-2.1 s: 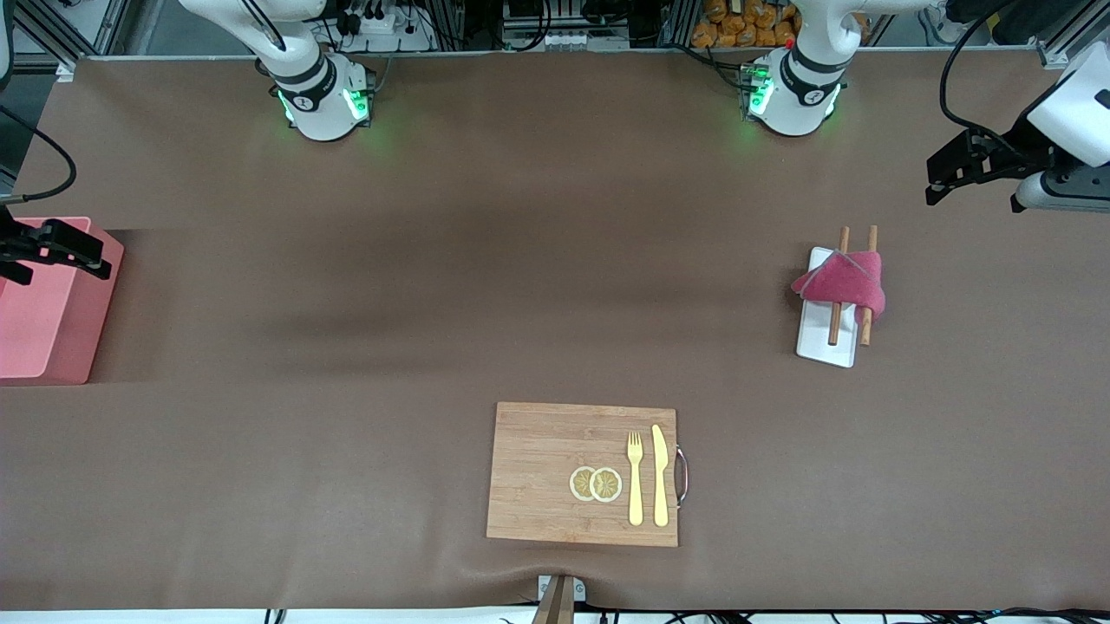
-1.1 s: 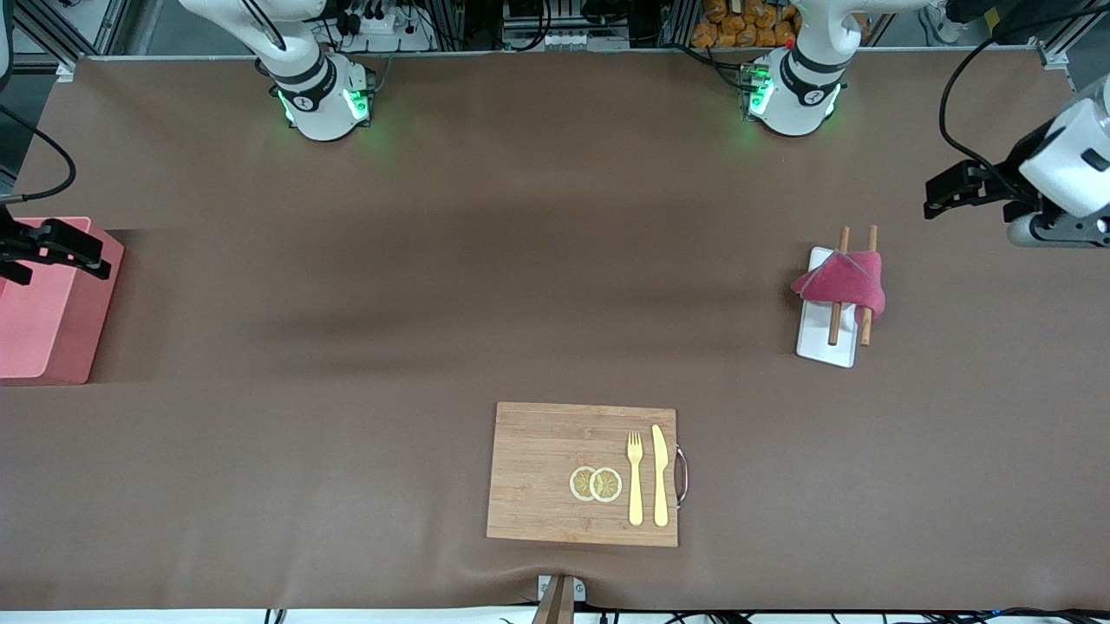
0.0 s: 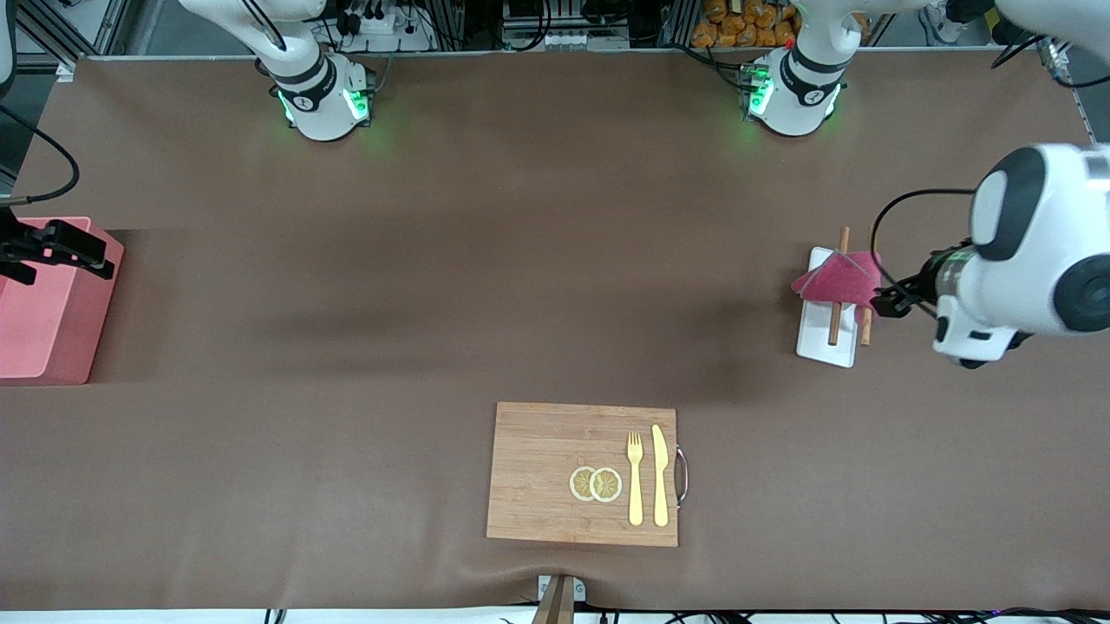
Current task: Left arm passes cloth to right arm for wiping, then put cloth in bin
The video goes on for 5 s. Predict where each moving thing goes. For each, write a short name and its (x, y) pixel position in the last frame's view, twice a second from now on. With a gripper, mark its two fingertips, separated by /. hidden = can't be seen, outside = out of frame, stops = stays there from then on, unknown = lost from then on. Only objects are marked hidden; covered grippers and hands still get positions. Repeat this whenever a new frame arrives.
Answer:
pink cloth: (841, 281) (841, 281) (841, 281) (841, 281) (841, 281) (842, 279) (845, 285) (855, 316) (791, 327) (679, 320) (558, 280)
robot's left gripper: (882, 293)/(934, 259) (836, 318)/(870, 275) (845, 327)/(859, 280) (852, 314)/(865, 269) (856, 304)/(869, 260) (854, 287)/(858, 268) (863, 284)/(863, 284) (885, 288)/(886, 287) (820, 303)/(820, 302) (697, 286)/(697, 285) (571, 248)/(572, 247)
robot's right gripper: (35, 278)/(108, 272) (38, 278)/(110, 273) (39, 278)/(111, 273) (40, 277)/(111, 272) (40, 277)/(112, 272) (40, 277)/(112, 272) (51, 281)/(121, 276) (58, 274)/(125, 274) (138, 241)/(188, 260) (254, 215)/(287, 255) (371, 235)/(397, 285)

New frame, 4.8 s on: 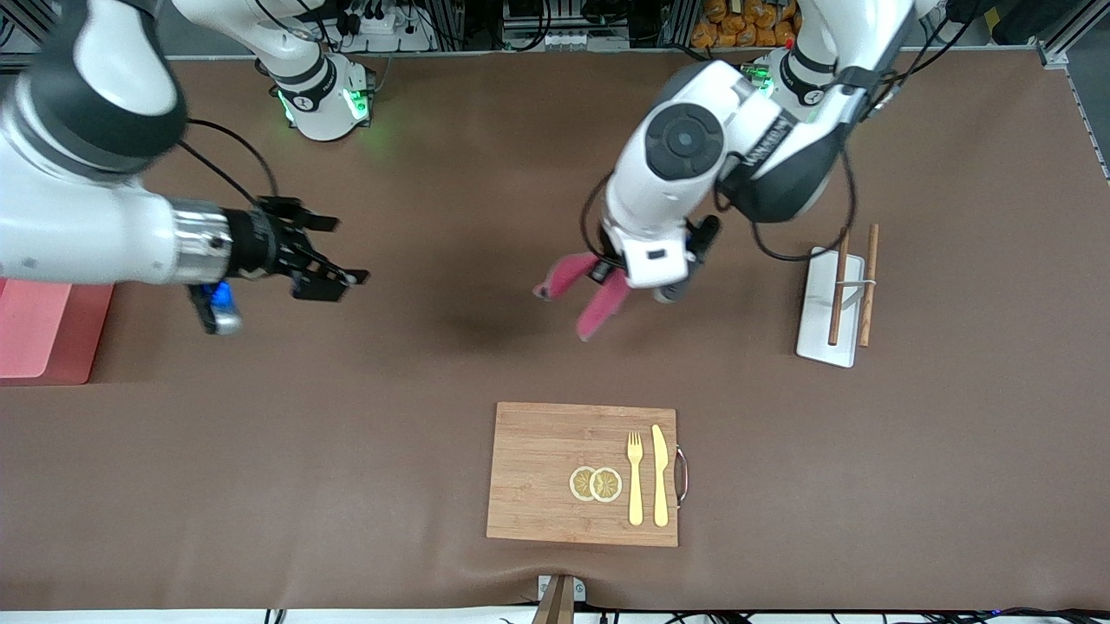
pink cloth: (586, 291) (509, 260) (504, 256) (504, 255) (506, 255) (486, 287) (456, 333) (358, 347) (253, 358) (199, 364) (229, 364)
robot's left gripper: (609, 262)/(609, 261) (521, 228)/(522, 227) (508, 220)/(508, 219) (508, 219)/(509, 218) (509, 219)/(509, 218) (511, 239)/(525, 214) (631, 312)/(654, 260) (760, 338)/(795, 292) (877, 355)/(920, 320) (944, 330)/(995, 304) (958, 250)/(1028, 245)
robot's right gripper: (337, 225)/(365, 273) (415, 243)/(439, 295) (458, 231)/(483, 280) (473, 223)/(493, 257) (481, 238)/(482, 240) (460, 255)/(461, 257) (426, 311)/(427, 313) (350, 353)/(352, 354) (217, 366)/(218, 366) (86, 363)/(87, 362) (96, 359)/(98, 358)

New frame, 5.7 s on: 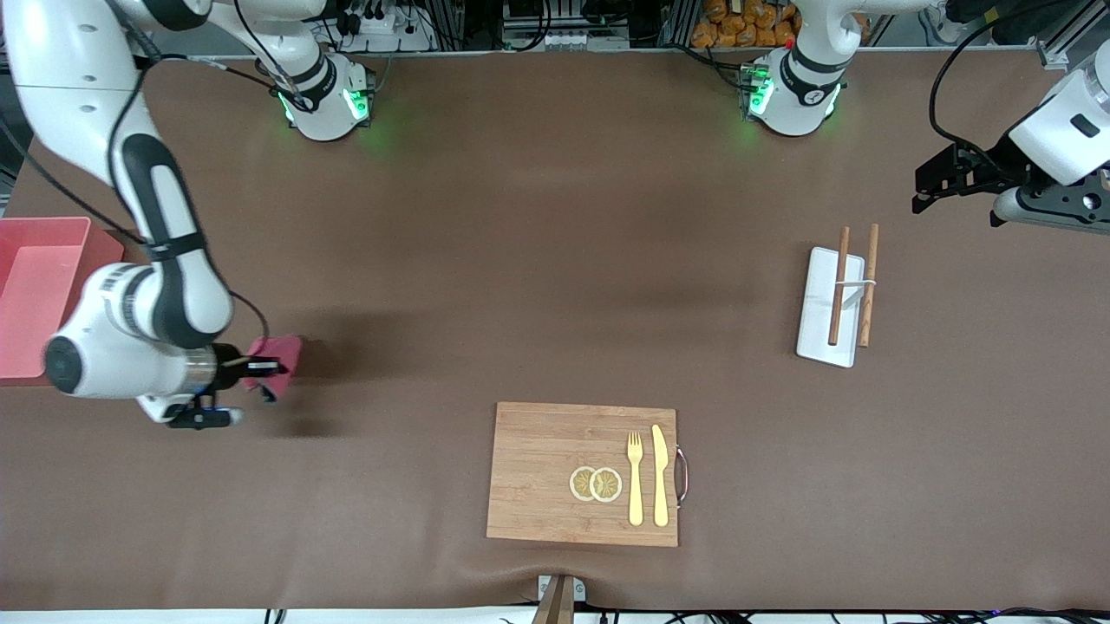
pink cloth: (272, 364) (366, 347) (318, 351) (215, 342) (105, 327) (21, 319) (23, 329) stops
robot's left gripper: (917, 209)/(989, 220) (916, 211)/(991, 220) (922, 215)/(996, 222) (929, 209)/(1007, 217) (898, 202)/(975, 215) (861, 209)/(928, 227) (873, 211)/(952, 223) (880, 216)/(958, 223) (881, 221)/(959, 227) (867, 229)/(943, 236) (876, 250)/(954, 257)
robot's right gripper: (279, 367)/(280, 367) (370, 354)/(372, 354) (306, 350)/(308, 351) (113, 344)/(115, 343) outside outside outside/(16, 320) outside (26, 319)/(77, 311) (95, 300)/(154, 303) (52, 243)/(115, 248)

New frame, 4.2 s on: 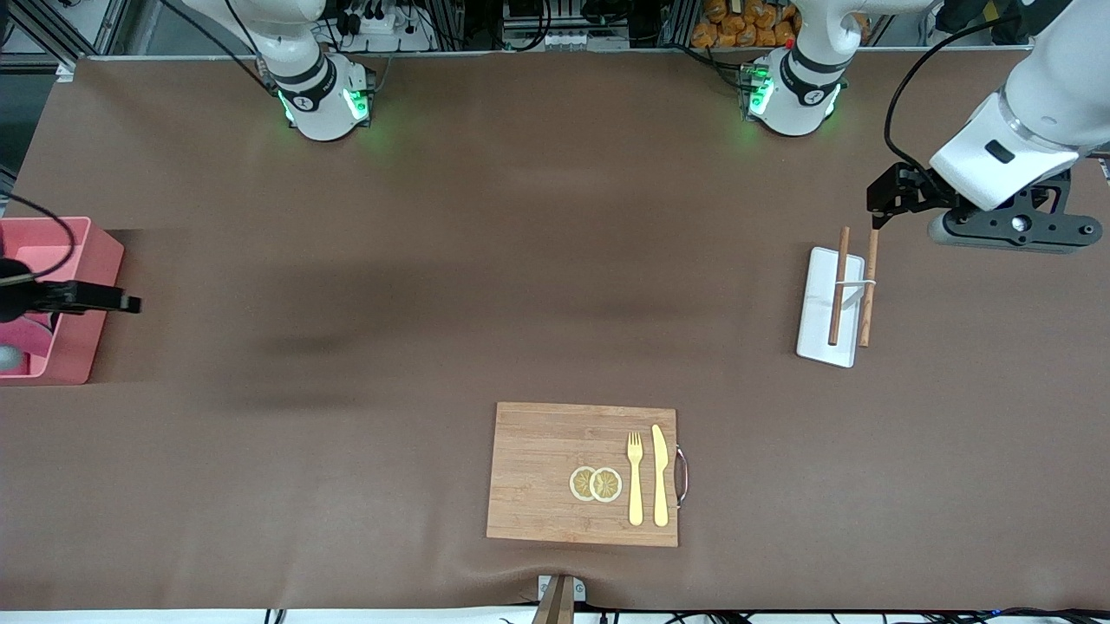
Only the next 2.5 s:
robot's left gripper: (877, 224)/(954, 230) (865, 256)/(940, 263) (893, 218)/(973, 224) (913, 225)/(991, 227) (923, 232)/(1000, 233) (920, 236)/(998, 237)
robot's right gripper: (85, 307)/(137, 306) (67, 273)/(130, 278) (35, 230)/(101, 236) (28, 221)/(98, 224) (13, 227)/(87, 230) (15, 260)/(90, 262)

